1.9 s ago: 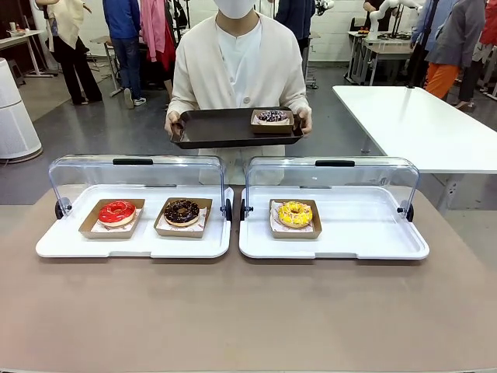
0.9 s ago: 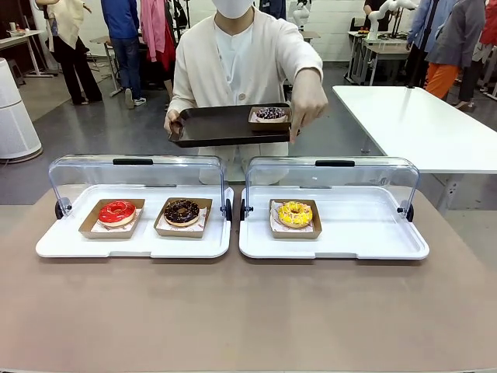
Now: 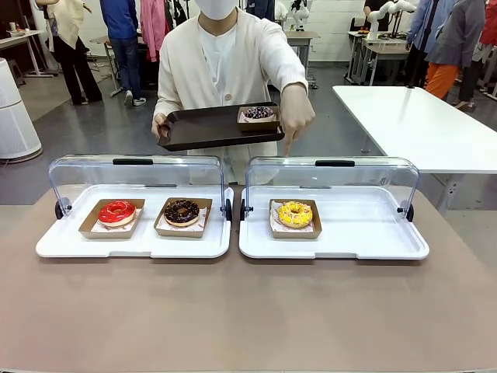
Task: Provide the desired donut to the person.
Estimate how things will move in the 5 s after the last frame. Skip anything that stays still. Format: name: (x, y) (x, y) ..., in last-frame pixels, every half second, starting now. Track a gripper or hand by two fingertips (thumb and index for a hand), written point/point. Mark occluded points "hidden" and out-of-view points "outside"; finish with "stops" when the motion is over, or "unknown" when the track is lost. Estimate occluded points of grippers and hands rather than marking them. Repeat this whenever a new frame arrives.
black serving tray: (221, 126) (219, 127) (223, 126) (226, 126) (229, 126) (231, 126) stops
chocolate donut with pink and white sprinkles in a paper box: (259, 118) (257, 118) (261, 119) (264, 119) (267, 119) stops
human hand on the left: (163, 123)/(161, 138) (161, 123)/(158, 138) (165, 121)/(162, 137) (169, 120)/(166, 135) (172, 119)/(169, 134) stops
robot's right gripper: outside outside (463, 119)/(484, 135) (377, 123)/(387, 141) (354, 143)/(360, 162) (354, 142)/(360, 161) (350, 146)/(357, 165) (314, 187)/(321, 209) (292, 211)/(294, 233) (287, 213)/(289, 236) (285, 211)/(289, 235)

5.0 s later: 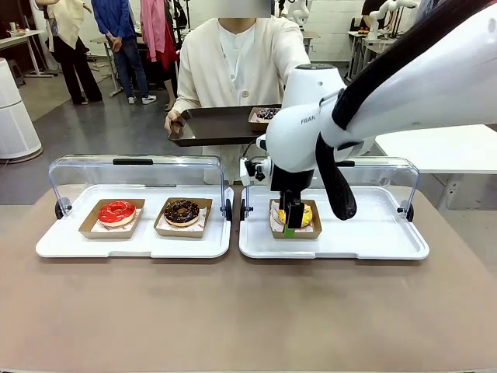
yellow donut in a paper box: (295, 218) (295, 218) (295, 218) (295, 218) (295, 219) (294, 220) (292, 219) (295, 209) (311, 179) (306, 145) (305, 145)
human hand on the left: (175, 119)/(172, 134) (175, 119)/(172, 134) (175, 119)/(172, 135) (175, 121)/(172, 136) (175, 122)/(172, 137) (174, 122)/(171, 137) (173, 120)/(170, 136) (172, 116)/(168, 132) (172, 114)/(166, 130) (168, 113)/(162, 130) (163, 121)/(159, 138)
human hand on the right: (287, 126)/(288, 149) (288, 130)/(289, 152) (289, 131)/(290, 154) (291, 132)/(291, 155) (295, 127)/(295, 147) (301, 119)/(301, 134) (299, 118)/(300, 134) (298, 115)/(299, 131) (298, 113)/(299, 129) (297, 111)/(300, 128) (301, 116)/(304, 133)
robot's right gripper: (285, 211)/(289, 235) (276, 213)/(278, 239) (276, 224)/(279, 249) (278, 223)/(278, 247) (276, 237)/(276, 239) (275, 237)/(275, 238) (274, 235)/(274, 236) (276, 223)/(276, 224) (285, 193)/(285, 193) (274, 153)/(274, 153) (274, 152)/(274, 153)

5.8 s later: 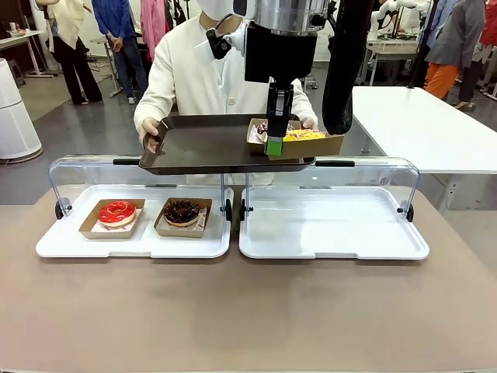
yellow donut in a paper box: (303, 144) (273, 139) (243, 133) (214, 128) (208, 130) (203, 132) (198, 134) (195, 136) (192, 136) (197, 134) (210, 126)
black serving tray: (228, 145) (229, 143) (230, 142) (231, 141) (231, 140) (230, 140) (228, 140) (225, 140) (223, 140) (227, 138) (239, 130)
chocolate donut with pink and white sprinkles in a paper box: (274, 135) (276, 134) (278, 133) (280, 132) (279, 132) (278, 132) (277, 131) (274, 132) (271, 131) (275, 130) (283, 124)
human hand on the left: (156, 133)/(153, 150) (157, 131)/(154, 148) (158, 129)/(155, 147) (159, 127)/(155, 145) (159, 127)/(155, 145) (158, 126)/(154, 144) (157, 125)/(153, 144) (154, 127)/(151, 144) (152, 126)/(149, 144) (156, 124)/(153, 142) (171, 118)/(169, 134)
human hand on the right: (306, 125)/(310, 142) (307, 124)/(311, 142) (309, 123)/(312, 142) (310, 122)/(314, 141) (309, 122)/(313, 141) (308, 122)/(313, 141) (307, 122)/(312, 141) (305, 122)/(309, 141) (302, 121)/(307, 141) (305, 120)/(309, 139) (310, 116)/(315, 133)
robot's right gripper: (274, 153)/(274, 153) (274, 153)/(274, 153) (245, 123)/(245, 123) (198, 135)/(198, 135) (172, 135)/(172, 136) (176, 140)/(176, 141) (180, 129)/(174, 151) (179, 124)/(173, 145) (179, 121)/(174, 143) (190, 109)/(189, 129) (303, 57)/(317, 72)

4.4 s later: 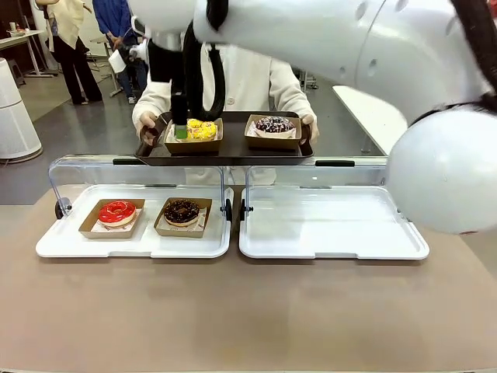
yellow donut in a paper box: (194, 135) (207, 127) (227, 120) (277, 113) (335, 110) (365, 107) (392, 112) (414, 127) (433, 138) stops
black serving tray: (224, 139) (237, 132) (255, 124) (299, 116) (345, 108) (362, 104) (384, 110) (406, 123) (424, 134) stops
chocolate donut with pink and white sprinkles in a paper box: (273, 131) (282, 125) (295, 118) (328, 106) (354, 96) (355, 92) (373, 96) (393, 109) (407, 121) stops
human hand on the left: (153, 125)/(150, 143) (168, 119)/(165, 136) (189, 113)/(188, 129) (242, 110)/(243, 127) (313, 111)/(317, 125) (361, 111)/(367, 125) (399, 117)/(403, 127) (420, 134)/(425, 144) (443, 144)/(447, 152) (445, 146)/(448, 153) (446, 147)/(449, 153)
human hand on the right: (304, 121)/(308, 141) (309, 117)/(314, 134) (318, 111)/(324, 126) (336, 97)/(344, 109) (336, 87)/(344, 95) (347, 81)/(349, 88) (361, 86)/(364, 92) (378, 99)/(382, 104) (391, 111)/(395, 116) stops
robot's right gripper: (183, 118)/(180, 139) (279, 56)/(289, 72) (368, 110)/(393, 131) (416, 152)/(439, 184) (412, 147)/(433, 179) (413, 146)/(434, 178) (413, 146)/(434, 178) (414, 150)/(437, 180) outside outside outside

